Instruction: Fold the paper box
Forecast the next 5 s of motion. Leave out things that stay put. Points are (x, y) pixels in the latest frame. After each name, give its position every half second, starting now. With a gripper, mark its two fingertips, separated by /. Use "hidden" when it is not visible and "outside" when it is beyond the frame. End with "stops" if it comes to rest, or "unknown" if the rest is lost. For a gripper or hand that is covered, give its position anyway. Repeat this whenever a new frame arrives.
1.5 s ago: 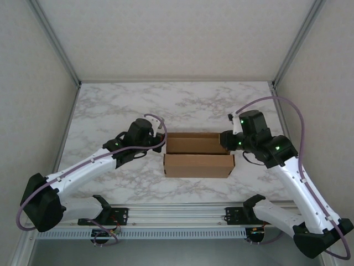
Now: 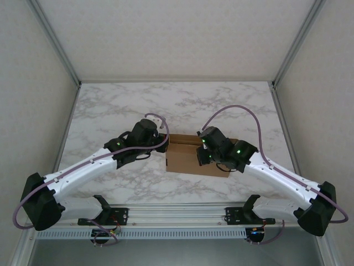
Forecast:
robot's left gripper: (167, 137)/(167, 137) (168, 139)/(169, 139) (172, 144)/(172, 144) (172, 145)/(173, 145) (171, 144)/(171, 144) (165, 141)/(165, 141) (163, 142)/(163, 142) (163, 144)/(163, 144) (163, 145)/(163, 145) (162, 147)/(162, 147) (162, 150)/(163, 150)

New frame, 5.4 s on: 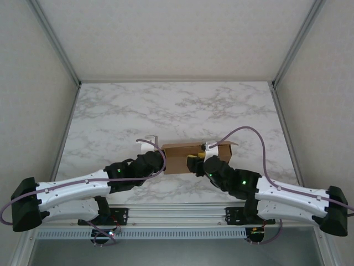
brown cardboard box: (197, 157) (196, 156) (196, 156) (196, 156) (197, 156) (197, 157) (197, 158) (194, 158) (192, 157) (190, 156) (189, 156)
robot's left gripper: (162, 151)/(162, 151) (162, 150)/(163, 150) (163, 150)/(163, 150) (163, 150)/(163, 150) (164, 150)/(164, 150) (164, 150)/(164, 150) (163, 150)/(163, 150) (161, 149)/(161, 149) (157, 147)/(157, 147) (156, 146)/(156, 146) (153, 145)/(153, 145)
robot's right gripper: (189, 156)/(198, 155) (225, 148)/(233, 144) (232, 152)/(244, 136) (215, 150)/(222, 128) (202, 156)/(204, 136) (199, 159)/(201, 141) (198, 154)/(199, 143) (196, 153)/(197, 145) (192, 154)/(196, 139) (222, 142)/(229, 134) (227, 155)/(232, 146)

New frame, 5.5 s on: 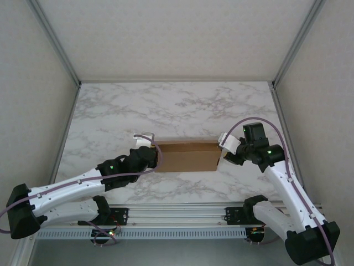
robot's right gripper: (226, 154)/(230, 146) (225, 148)/(229, 140) (224, 144)/(224, 144) (222, 145)/(222, 145) (220, 141)/(221, 141) (221, 140)/(221, 140) (219, 139)/(219, 139) (218, 140)/(218, 140) (218, 140)/(218, 140) (218, 141)/(218, 141) (218, 145)/(218, 145)

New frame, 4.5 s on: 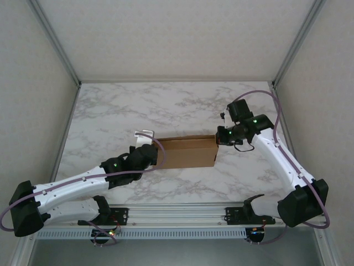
robot's left gripper: (150, 142)/(150, 142) (150, 143)/(150, 143) (150, 144)/(151, 145) (152, 144)/(152, 144) (152, 144)/(152, 144) (152, 145)/(152, 145) (148, 146)/(156, 148) (150, 130)/(152, 131) (163, 144)/(163, 144) stops
robot's right gripper: (218, 141)/(218, 141) (218, 145)/(218, 145) (214, 146)/(219, 146) (210, 145)/(220, 143) (213, 135)/(215, 135) (213, 141)/(216, 141) stops

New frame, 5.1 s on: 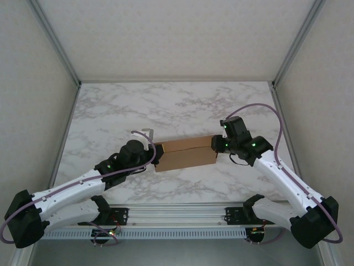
brown cardboard box: (186, 153) (185, 153) (184, 154) (182, 154) (181, 155) (179, 157) (178, 157) (178, 147) (179, 132) stops
robot's left gripper: (162, 146)/(162, 146) (162, 145)/(162, 145) (161, 145)/(161, 145) (158, 146)/(159, 146) (162, 158)/(162, 158) (156, 177)/(159, 177) (137, 161)/(148, 158) (149, 145)/(155, 143) (147, 133)/(164, 129) (105, 107)/(127, 103) (93, 135)/(113, 132)
robot's right gripper: (214, 143)/(218, 143) (206, 145)/(210, 145) (193, 142)/(196, 141) (192, 147)/(194, 147) (193, 163)/(195, 162) (192, 182)/(195, 180) (205, 164)/(217, 164) (201, 150)/(208, 151) (200, 136)/(217, 139) (216, 109)/(238, 107) (220, 133)/(239, 128)

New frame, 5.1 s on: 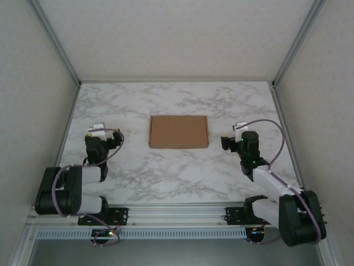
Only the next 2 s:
robot's right gripper: (226, 135)/(245, 133) (229, 135)/(247, 135) (229, 128)/(247, 129) stops

